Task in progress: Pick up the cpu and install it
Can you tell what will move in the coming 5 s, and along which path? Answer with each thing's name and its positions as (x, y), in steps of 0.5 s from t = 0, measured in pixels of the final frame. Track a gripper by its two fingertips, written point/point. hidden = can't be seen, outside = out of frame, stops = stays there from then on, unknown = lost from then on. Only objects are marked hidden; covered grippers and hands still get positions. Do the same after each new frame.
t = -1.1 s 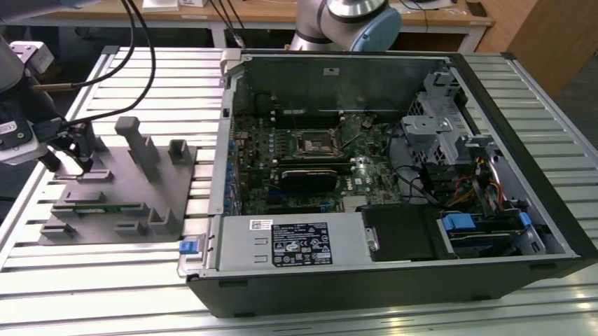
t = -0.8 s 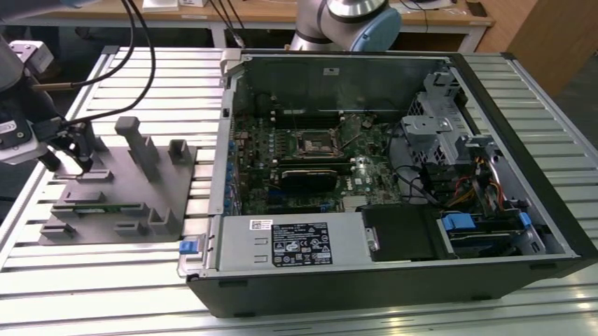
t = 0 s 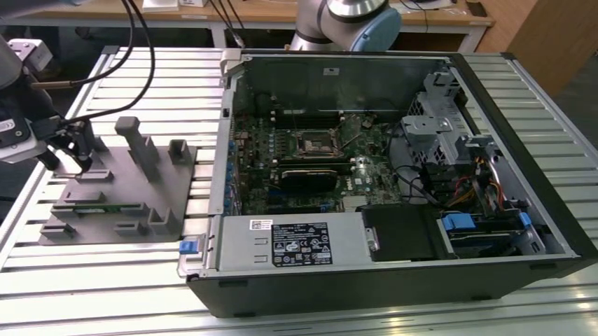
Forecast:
silver square CPU: (69, 166) (68, 165) (68, 165) (67, 164) (66, 163) (65, 162) (64, 161) (64, 160) stops

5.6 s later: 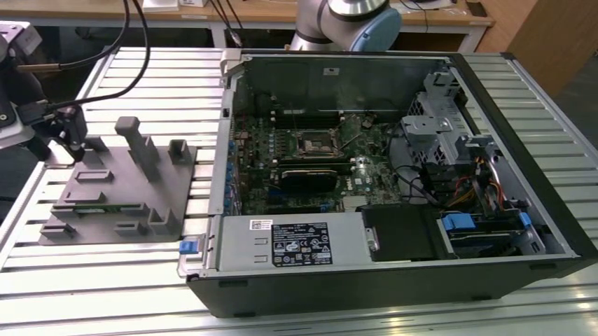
silver square CPU: (60, 156) (59, 155) (58, 154) (57, 153) (56, 152) (54, 151) (53, 149) (52, 148) stops
gripper: (88, 166)/(60, 166) (87, 165)/(59, 165) (87, 164)/(58, 164) (86, 163)/(57, 163) (85, 162)/(57, 162) (84, 161)/(55, 161) (83, 159)/(54, 159) stops

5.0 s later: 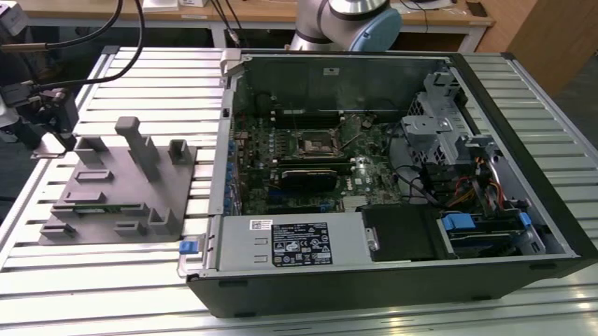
silver square CPU: (50, 146) (49, 145) (48, 144) (48, 144) (47, 143) (46, 142) (46, 142) (44, 140) (43, 138) (40, 135) (38, 132)
gripper: (80, 156)/(51, 156) (80, 155)/(50, 155) (79, 155)/(49, 154) (78, 154)/(49, 154) (78, 153)/(48, 153) (78, 153)/(48, 153) (77, 153)/(48, 152) (76, 151)/(47, 151) (75, 150)/(45, 150) stops

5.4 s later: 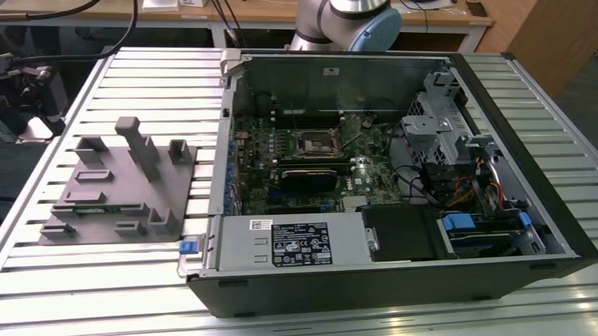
silver square CPU: (36, 130) (32, 125) (25, 117) (18, 108) (15, 103) (12, 98) (8, 92) (14, 92) (20, 92) (26, 92) (32, 92)
gripper: (70, 144)/(39, 144) (66, 138)/(35, 138) (60, 131)/(28, 131) (54, 123)/(21, 123) (48, 115)/(13, 114) (44, 109)/(9, 109) (44, 109)/(10, 109) (51, 109)/(17, 109) (57, 109)/(22, 109) (62, 109)/(28, 109) (68, 109)/(34, 108)

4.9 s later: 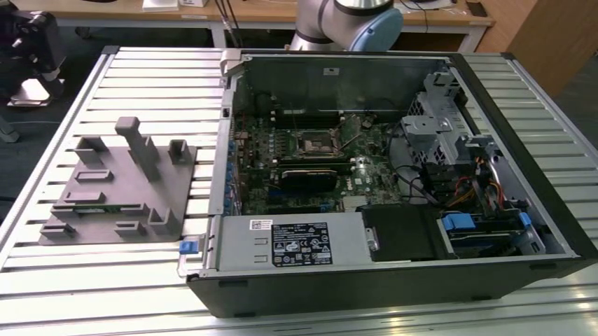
silver square CPU: (31, 92) (37, 92) (43, 92) (49, 92) (54, 92) (60, 92) (66, 91) (72, 91) (78, 91) (85, 91) (93, 91)
gripper: (67, 109)/(33, 108) (72, 109)/(38, 108) (78, 108)/(43, 108) (83, 108)/(49, 108) (88, 108)/(54, 108) (93, 108)/(59, 108) (98, 108)/(64, 107) (104, 107)/(70, 107) (109, 107)/(76, 107) (115, 107)/(81, 107) (122, 107)/(88, 107)

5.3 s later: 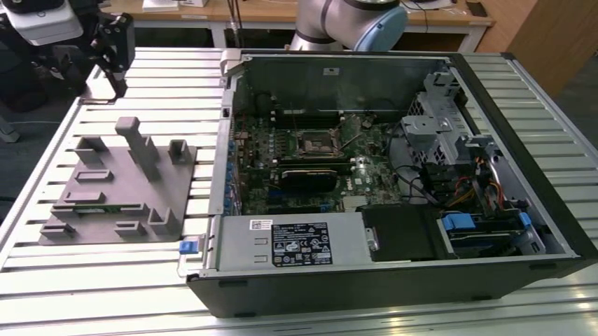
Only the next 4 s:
silver square CPU: (98, 91) (105, 91) (111, 91) (117, 91) (123, 91) (129, 91) (138, 91) (146, 91) (155, 91)
gripper: (127, 107)/(93, 106) (133, 107)/(99, 106) (138, 107)/(105, 106) (144, 106)/(111, 106) (150, 106)/(116, 106) (156, 106)/(122, 106) (166, 106)/(133, 105) (172, 106)/(139, 105) (178, 106)/(145, 105)

